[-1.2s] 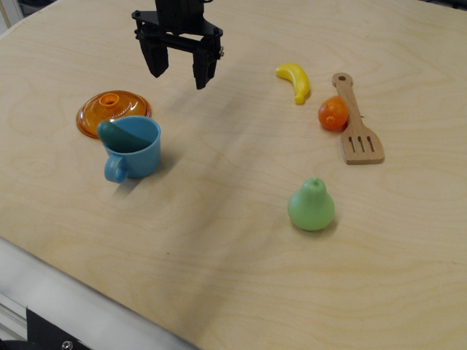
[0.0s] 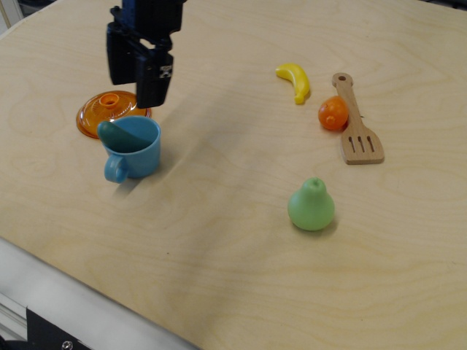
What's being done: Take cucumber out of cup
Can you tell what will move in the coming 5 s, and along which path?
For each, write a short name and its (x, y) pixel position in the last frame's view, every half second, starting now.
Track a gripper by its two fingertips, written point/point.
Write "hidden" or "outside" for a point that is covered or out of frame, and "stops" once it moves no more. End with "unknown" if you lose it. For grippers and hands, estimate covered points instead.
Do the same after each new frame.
dark green toy cucumber: (122, 139) (122, 139) (122, 139) (123, 138) (127, 136) (168, 124) (210, 112) (251, 99) (265, 112) (266, 117) (262, 115)
black robot gripper: (123, 82)/(150, 106) (109, 101)/(132, 128) (96, 114)/(117, 143) (97, 122)/(114, 144) (97, 127)/(110, 142) (137, 116)/(150, 130) (177, 105)/(189, 118) (217, 94)/(229, 107) (232, 108)/(243, 120) (232, 118)/(243, 130) (225, 124)/(238, 139)

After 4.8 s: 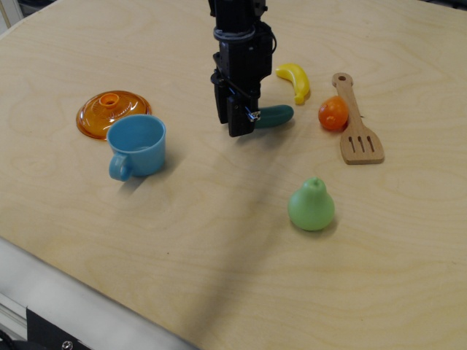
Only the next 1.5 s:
dark green toy cucumber: (267, 117) (255, 113) (252, 114) (252, 114)
black robot gripper: (231, 122)/(241, 134) (218, 124)/(234, 143) (208, 117)/(229, 140) (192, 78)/(217, 101)

